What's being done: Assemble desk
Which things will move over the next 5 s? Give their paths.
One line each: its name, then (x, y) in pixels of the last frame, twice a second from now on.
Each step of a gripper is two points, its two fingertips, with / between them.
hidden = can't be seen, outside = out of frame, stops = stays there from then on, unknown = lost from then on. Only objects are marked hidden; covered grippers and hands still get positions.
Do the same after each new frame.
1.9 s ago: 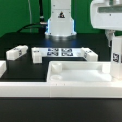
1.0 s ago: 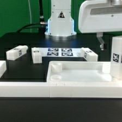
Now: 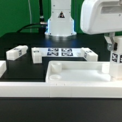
gripper: (112, 49)/outside (114, 49)/outside (114, 49)/outside (115, 49)/outside (117, 48)/outside (111, 48)/outside (109, 48)/outside (109, 49)/outside (110, 50)/outside (116, 49)/outside (115, 49)/outside

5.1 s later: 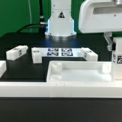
gripper: (115, 49)/outside (114, 49)/outside (115, 49)/outside (115, 49)/outside (108, 48)/outside (109, 49)/outside (111, 53)/outside (116, 52)/outside (115, 52)/outside (115, 52)/outside (116, 51)/outside

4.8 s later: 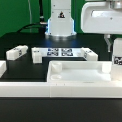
gripper: (115, 51)/outside (115, 51)/outside (109, 50)/outside (108, 51)/outside (111, 51)/outside (113, 52)/outside (118, 51)/outside (115, 51)/outside (114, 51)/outside (114, 50)/outside (115, 50)/outside

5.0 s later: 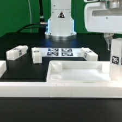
white tagged desk leg: (117, 60) (118, 60) (118, 60) (118, 60) (118, 60) (118, 60) (119, 60) (119, 60) (112, 60) (103, 59) (101, 59)
white square desk top: (84, 73) (84, 73) (84, 73) (84, 73) (84, 73) (84, 73) (84, 73) (84, 73) (81, 71) (77, 69) (76, 70)
gripper: (115, 50)/outside (117, 50)/outside (111, 48)/outside (110, 50)/outside (108, 51)/outside (109, 52)/outside (115, 51)/outside (114, 51)/outside (107, 51)/(119, 52) (98, 50)/(108, 52) (97, 45)/(117, 48)

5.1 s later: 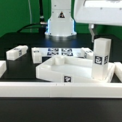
gripper: (98, 42)/outside (98, 40)/outside (98, 40)/outside (89, 44)/(112, 46) (84, 45)/(106, 46) (84, 44)/(105, 46) (85, 47)/(104, 46) (88, 48)/(106, 47) (88, 49)/(105, 47) (85, 48)/(101, 47) (83, 51)/(100, 50)

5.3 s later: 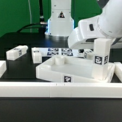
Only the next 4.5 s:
white tagged desk leg: (101, 59) (101, 59) (101, 59) (101, 59) (101, 59) (99, 59) (96, 59) (95, 59) stops
white tagged desk leg: (89, 55) (89, 55) (89, 55) (89, 55) (90, 55) (88, 51) (85, 46) (81, 43) (80, 41) (79, 39)
gripper: (82, 51)/(99, 51) (81, 50)/(97, 49) (82, 51)/(99, 51) (84, 55)/(100, 55) (84, 56)/(100, 56) (88, 56)/(95, 56) (84, 49)/(91, 48) (79, 41)/(87, 41) (77, 37)/(86, 36) (75, 31)/(85, 31)

